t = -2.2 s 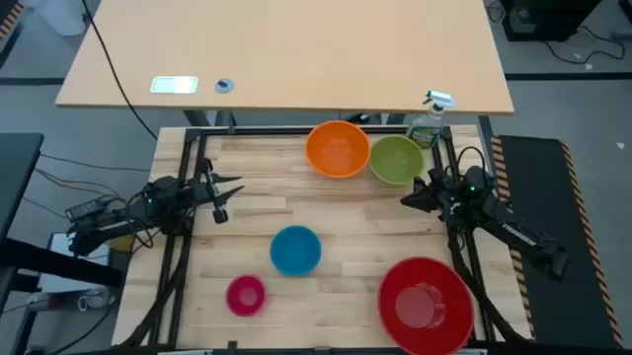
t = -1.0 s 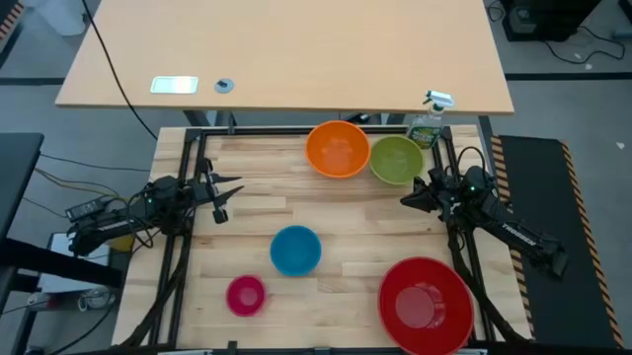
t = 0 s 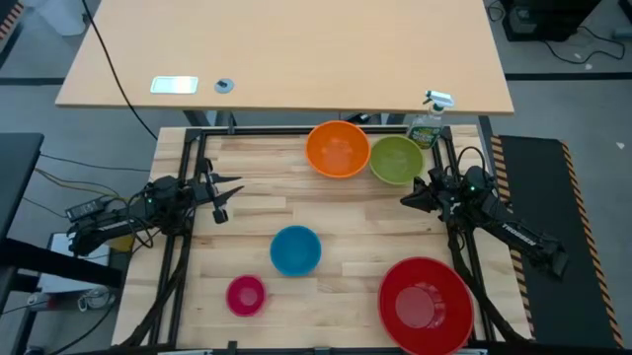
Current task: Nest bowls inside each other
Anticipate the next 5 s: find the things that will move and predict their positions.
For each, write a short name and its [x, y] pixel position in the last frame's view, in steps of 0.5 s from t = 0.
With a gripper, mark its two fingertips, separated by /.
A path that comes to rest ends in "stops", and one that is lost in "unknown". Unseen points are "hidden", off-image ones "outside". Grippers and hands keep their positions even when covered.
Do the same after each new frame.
robot's left gripper: [242, 179]/[244, 186] [242, 179]/[244, 186] [225, 165]/[227, 172] [213, 161]/[212, 167] [210, 154]/[208, 157] [208, 145]/[207, 148] [222, 146]/[222, 148] [242, 151]/[246, 154] [252, 168]/[259, 175] stops
robot's right gripper: [402, 201]/[401, 200] [402, 201]/[401, 200] [402, 201]/[401, 200] [416, 151]/[415, 151] [423, 150]/[422, 150] [422, 148]/[421, 148] [386, 146]/[387, 145] [352, 161]/[353, 159] [345, 183]/[347, 169] [343, 186]/[341, 175] [339, 181]/[339, 181]

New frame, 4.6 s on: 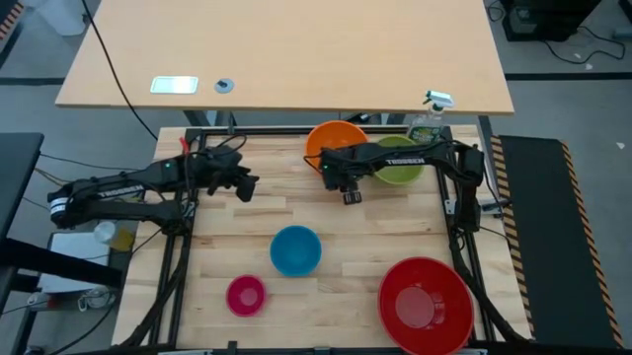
orange bowl: [338, 149] [333, 152] [324, 148] [369, 213] [413, 271] [431, 295] [431, 306] [429, 302] [426, 306] stops
robot's left gripper: [250, 171]/[258, 177] [249, 171]/[256, 177] [249, 166]/[256, 173] [252, 158]/[259, 165] [249, 150]/[257, 158] [257, 147]/[265, 155] stops
robot's right gripper: [342, 185]/[340, 178] [340, 182]/[340, 182] [333, 183]/[332, 183] [366, 235]/[365, 234] [434, 315]/[434, 314] [444, 343]/[443, 341] [435, 347]/[434, 345] [426, 342]/[426, 340] [423, 342]/[424, 332] [413, 302]/[416, 285] [386, 224]/[392, 214]

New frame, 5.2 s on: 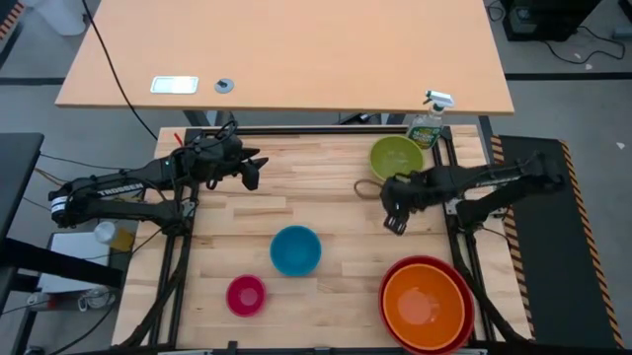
green bowl: [396, 160] [396, 160] [396, 160] [393, 161] [389, 186] [400, 251] [422, 293] [428, 300] stops
robot's left gripper: [260, 151]/[267, 158] [259, 151]/[267, 158] [259, 151]/[267, 159] [258, 153]/[266, 160] [258, 153]/[266, 160] [266, 157]/[271, 167] [274, 157]/[277, 169] [276, 168]/[280, 180] [283, 178]/[285, 189] [287, 208]/[289, 216] [285, 219]/[287, 227]
robot's right gripper: [390, 213]/[395, 203] [390, 188]/[392, 176] [388, 189]/[389, 180] [389, 185]/[389, 184] [393, 211]/[392, 210] [411, 286]/[411, 285] [434, 338]/[433, 337] [430, 334]/[430, 331] [434, 348]/[435, 332] [405, 283]/[408, 269] [359, 242]/[363, 231]

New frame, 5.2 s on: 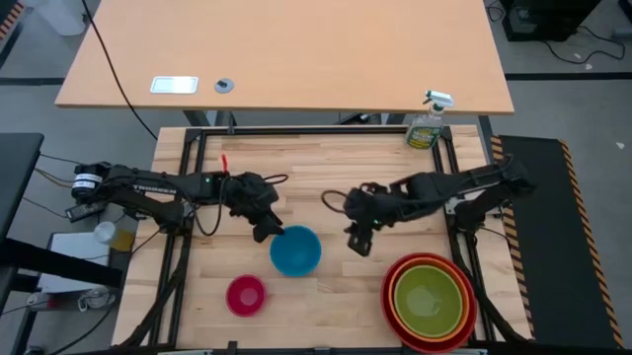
blue bowl: [295, 250] [295, 250] [295, 250] [296, 250] [301, 247] [309, 248] [317, 249] [348, 258] [414, 280] [428, 289] [431, 295]
robot's left gripper: [282, 224]/[284, 232] [273, 215]/[276, 224] [269, 213]/[273, 222] [240, 216]/[245, 226] [233, 209]/[239, 218] [228, 208]/[233, 218] [229, 208]/[234, 217] [238, 206]/[243, 216] [254, 219]/[255, 230] [256, 228]/[257, 239] [254, 234]/[254, 244]
robot's right gripper: [345, 231]/[350, 220] [313, 228]/[317, 218] [307, 234]/[310, 224] [304, 241]/[306, 231] [304, 244]/[307, 235] [310, 228]/[313, 220] [317, 232]/[319, 227] [340, 237]/[340, 237] [412, 254]/[412, 253] [425, 279]/[425, 278] [430, 286]/[431, 281]

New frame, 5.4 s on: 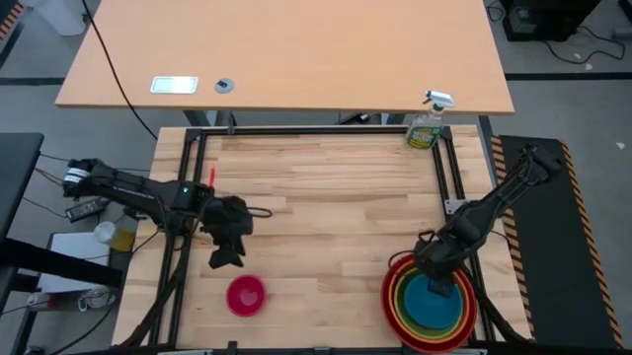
small pink bowl: [246, 296] [246, 295] [246, 295] [246, 294] [290, 247] [319, 211] [326, 190] [329, 178] [335, 193] [382, 240] [439, 295]
robot's left gripper: [244, 255]/[242, 265] [239, 269]/[238, 280] [246, 267]/[248, 278] [242, 278]/[244, 284] [288, 261]/[288, 261] [315, 197]/[315, 197] [318, 181]/[318, 181] [320, 174]/[320, 174] [321, 175]/[332, 182] [303, 170]/[314, 182] [297, 165]/[308, 177]
robot's right gripper: [443, 288]/[445, 279] [444, 260]/[449, 252] [426, 235]/[430, 226] [420, 232]/[423, 222] [394, 238]/[397, 228] [351, 207]/[357, 199] [340, 184]/[347, 177] [342, 175]/[345, 171] [343, 177]/[344, 176] [376, 207]/[376, 206] [429, 279]/[429, 278]

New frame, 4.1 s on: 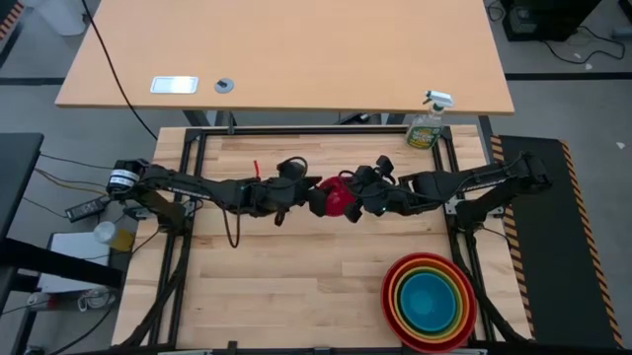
small pink bowl: [337, 196] [394, 251] [438, 296] [433, 299] [432, 297] stops
robot's left gripper: [322, 176]/[333, 184] [299, 168]/[310, 181] [297, 166]/[308, 178] [298, 166]/[308, 178] [298, 167]/[308, 179] [298, 168]/[308, 179] [296, 169]/[307, 180] [296, 171]/[305, 184] [267, 162]/[272, 169] [252, 165]/[254, 168] [234, 160]/[235, 162]
robot's right gripper: [345, 179]/[345, 178] [386, 226]/[387, 225] [429, 280]/[428, 278] [425, 285]/[424, 284] [428, 283]/[427, 282] [427, 283]/[426, 279] [433, 284]/[433, 272] [425, 243]/[428, 232] [413, 207]/[415, 202] [405, 192]/[406, 190] [425, 171]/[425, 168]

